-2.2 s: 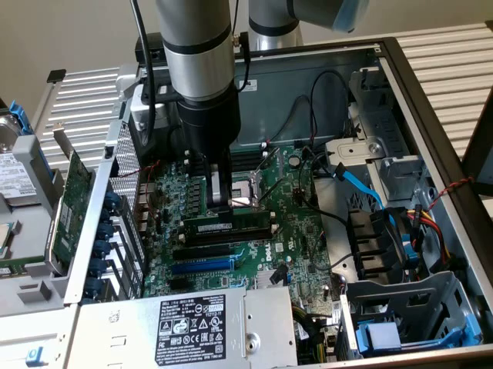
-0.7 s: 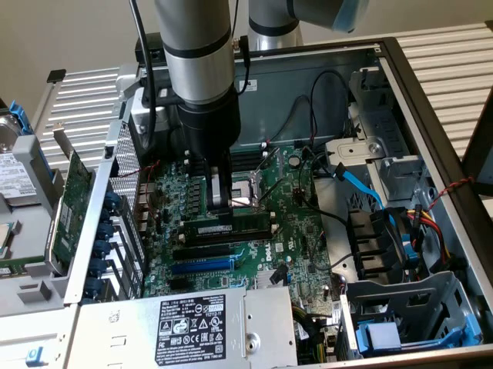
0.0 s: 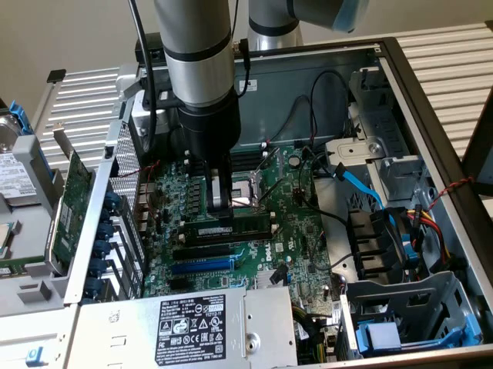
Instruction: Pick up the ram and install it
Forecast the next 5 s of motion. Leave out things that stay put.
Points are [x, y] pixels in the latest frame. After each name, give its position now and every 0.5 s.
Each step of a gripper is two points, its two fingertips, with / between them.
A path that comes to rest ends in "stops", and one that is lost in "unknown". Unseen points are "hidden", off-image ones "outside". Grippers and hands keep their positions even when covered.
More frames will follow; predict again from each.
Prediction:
black two-finger gripper: [226, 226]/[226, 222] [226, 227]/[225, 219] [225, 225]/[225, 216] [225, 221]/[224, 212] [225, 221]/[224, 212] [225, 221]/[224, 212] [225, 218]/[224, 214] [224, 219]/[224, 216] stops

